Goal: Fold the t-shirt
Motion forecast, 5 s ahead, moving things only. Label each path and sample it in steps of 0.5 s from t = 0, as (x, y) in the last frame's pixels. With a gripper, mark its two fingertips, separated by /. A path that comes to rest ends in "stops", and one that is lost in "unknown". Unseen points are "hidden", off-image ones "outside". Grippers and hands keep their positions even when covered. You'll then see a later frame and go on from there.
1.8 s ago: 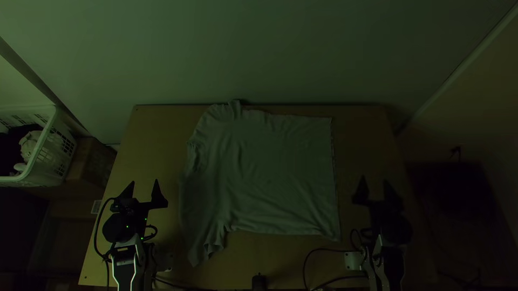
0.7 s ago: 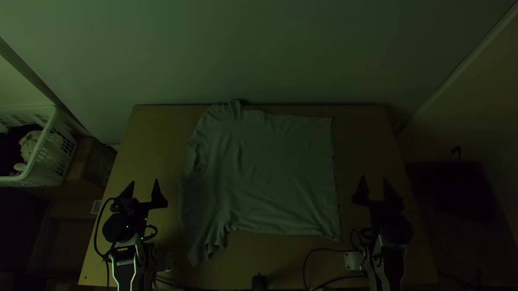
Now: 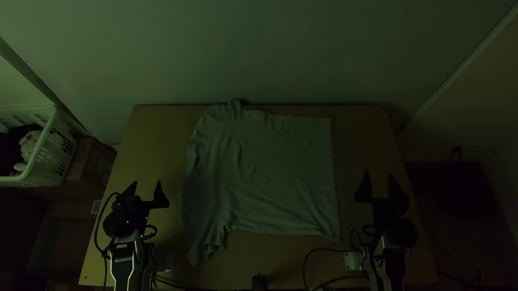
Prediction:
robot's left gripper: (135, 182)/(161, 181) (114, 142)/(144, 141) (104, 89)/(135, 89) (133, 56)/(161, 58) (167, 75)/(189, 75) (181, 96)/(201, 97) (193, 106)/(211, 107) (197, 113)/(214, 115) (197, 112)/(215, 114) (193, 108)/(211, 110) (192, 107)/(210, 109)
robot's right gripper: (365, 170)/(389, 173) (376, 136)/(405, 139) (374, 93)/(404, 96) (355, 75)/(382, 76) (335, 84)/(358, 85) (325, 98)/(345, 99) (322, 103)/(342, 105) (320, 106)/(340, 108) (319, 109)/(338, 112) (315, 113)/(333, 117) (318, 116)/(336, 120)

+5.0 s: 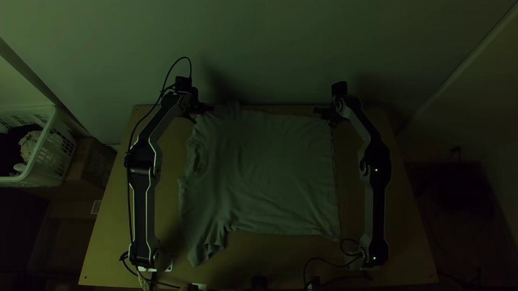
light gray t-shirt: (257, 176) (256, 175) (255, 173) (254, 175) (254, 179) (254, 184) stops
robot's left gripper: (192, 107)/(210, 109) (188, 106)/(206, 107) (183, 105)/(202, 105) (188, 113)/(188, 113) (182, 122)/(182, 122) (181, 144)/(181, 144) (172, 157)/(193, 159) (165, 164)/(187, 166) (167, 202)/(191, 203) (168, 225)/(192, 225) (172, 227)/(195, 230)
robot's right gripper: (318, 116)/(336, 120) (319, 111)/(337, 114) (320, 108)/(339, 110) (322, 113)/(342, 115) (324, 123)/(345, 124) (327, 141)/(348, 141) (329, 155)/(351, 155) (341, 165)/(365, 166) (345, 183)/(370, 185) (339, 192)/(364, 194) (335, 197)/(360, 199)

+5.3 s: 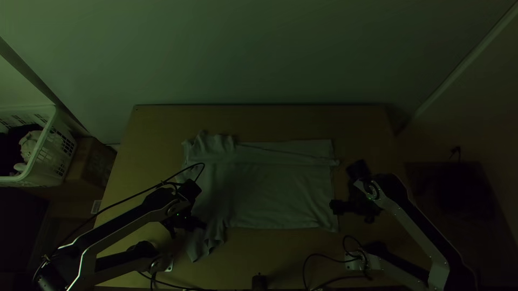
light gray t-shirt: (253, 188) (253, 187) (252, 187) (252, 186) (251, 183) (251, 174) (252, 166) (252, 162) (253, 158) stops
robot's left gripper: (177, 223)/(198, 230) (170, 215)/(192, 220) (167, 214)/(190, 218) (166, 213)/(189, 216) (164, 208)/(187, 210) (161, 189)/(184, 189) (175, 176)/(175, 176) (177, 160)/(177, 160) (182, 147)/(182, 147) (175, 139)/(193, 135) (164, 150)/(176, 144)
robot's right gripper: (333, 213)/(357, 213) (328, 229)/(351, 228) (324, 234)/(346, 232) (323, 234)/(345, 229) (322, 225)/(343, 221) (325, 199)/(347, 197) (323, 179)/(345, 178) (319, 158)/(340, 157) (315, 148)/(335, 148) (326, 139)/(347, 141) (341, 130)/(364, 134)

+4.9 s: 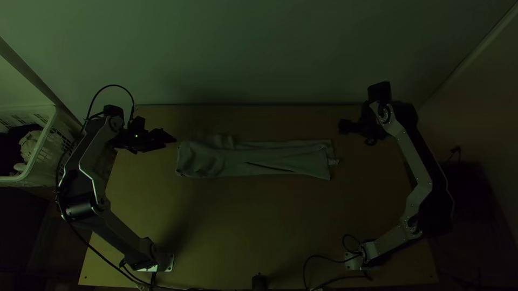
light gray t-shirt: (253, 158) (253, 158) (253, 158) (253, 158) (253, 158) (250, 159) (210, 155) (196, 153) (205, 154) (218, 156) (231, 158)
robot's left gripper: (165, 146)/(178, 140) (166, 158)/(175, 152) (173, 163)/(181, 156) (187, 159)/(196, 154) (198, 157)/(211, 155) (195, 168)/(210, 165) (148, 153)/(165, 148) (128, 145)/(150, 143) (175, 140)/(197, 146) (210, 147)/(231, 154) (241, 152)/(261, 160)
robot's right gripper: (339, 131)/(362, 134) (346, 126)/(371, 130) (344, 133)/(369, 136) (345, 133)/(369, 137) (345, 133)/(370, 137) (346, 137)/(370, 141) (343, 136)/(366, 140) (351, 139)/(374, 143) (360, 142)/(383, 146) (361, 148)/(385, 153) (357, 153)/(380, 158)

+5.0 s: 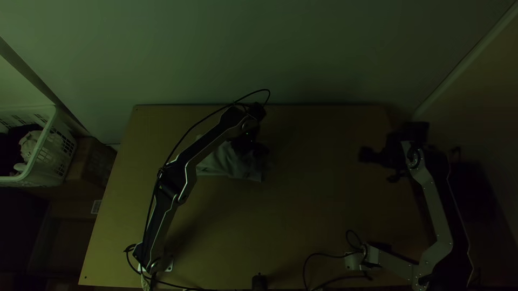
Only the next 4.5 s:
robot's left gripper: (241, 152)/(261, 160) (261, 156)/(280, 158) (246, 137)/(265, 139) (177, 108)/(198, 106) (109, 107)/(137, 105) (102, 137)/(131, 135) (111, 162)/(140, 161) (123, 178)/(150, 176) (133, 179)/(158, 178) (134, 180)/(159, 179)
robot's right gripper: (357, 153)/(380, 158) (352, 155)/(374, 159) (353, 151)/(376, 154) (374, 121)/(401, 124) (398, 103)/(431, 107) (406, 115)/(443, 117) (394, 147)/(430, 148) (373, 169)/(404, 170) (363, 174)/(390, 176) (367, 176)/(393, 179)

